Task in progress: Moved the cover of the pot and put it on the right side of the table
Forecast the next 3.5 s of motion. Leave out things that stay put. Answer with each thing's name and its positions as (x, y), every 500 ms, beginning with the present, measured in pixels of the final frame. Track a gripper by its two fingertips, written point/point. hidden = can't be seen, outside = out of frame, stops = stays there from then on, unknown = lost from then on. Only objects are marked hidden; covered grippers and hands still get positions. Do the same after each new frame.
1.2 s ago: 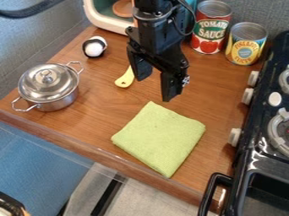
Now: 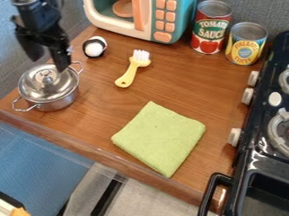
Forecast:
steel pot lid: (48, 82) (48, 82) (48, 82) (48, 77) (50, 53) (116, 43) (160, 67) (195, 85)
black robot gripper: (37, 59)/(62, 70) (29, 68)/(54, 80) (30, 76)/(50, 86) (41, 75)/(50, 80) (43, 51)/(52, 56) (111, 40)/(120, 44) (154, 63)/(163, 68) (189, 83)/(198, 87)

